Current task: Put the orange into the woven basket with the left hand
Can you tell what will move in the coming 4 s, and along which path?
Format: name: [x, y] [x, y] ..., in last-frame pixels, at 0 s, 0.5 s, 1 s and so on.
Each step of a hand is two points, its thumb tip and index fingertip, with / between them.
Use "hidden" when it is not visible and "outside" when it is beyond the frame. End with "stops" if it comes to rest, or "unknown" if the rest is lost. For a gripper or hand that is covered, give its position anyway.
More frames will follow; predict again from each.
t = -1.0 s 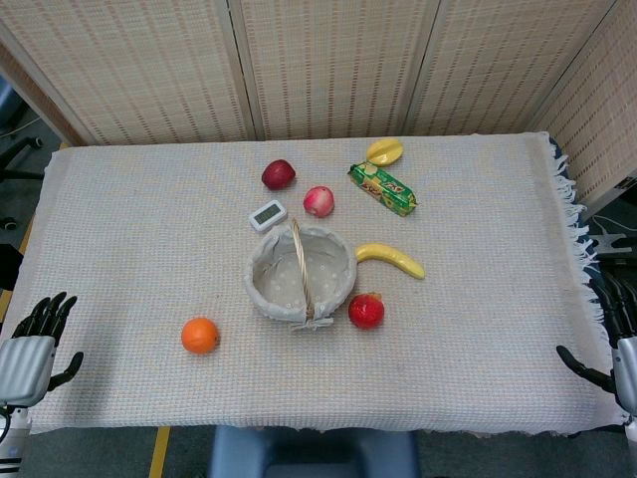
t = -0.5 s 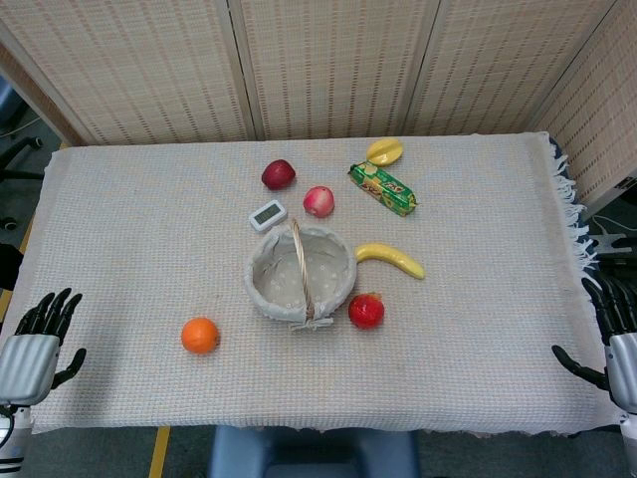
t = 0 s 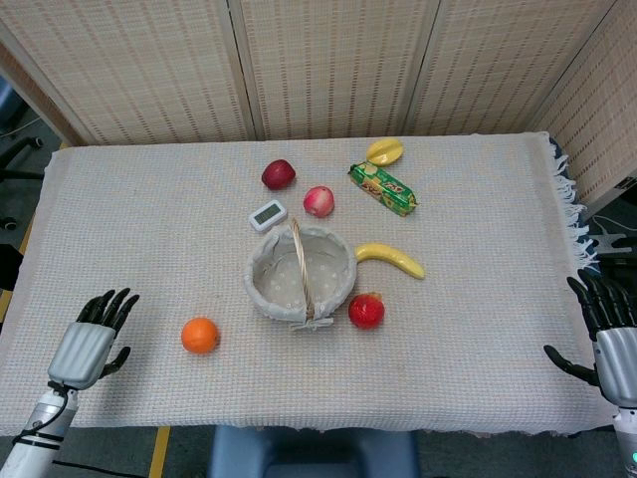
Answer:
orange: [200, 336] [200, 336] [201, 336] [200, 326] [190, 309] [202, 279] [254, 263] [268, 274] [280, 276]
left robot hand: [127, 349]/[137, 296] [177, 360]/[193, 309] [199, 360]/[215, 310] [205, 342]/[218, 303] [199, 323]/[206, 296] [211, 295]/[217, 267] [260, 281]/[271, 250] [268, 291]/[283, 244] [262, 289]/[278, 241]

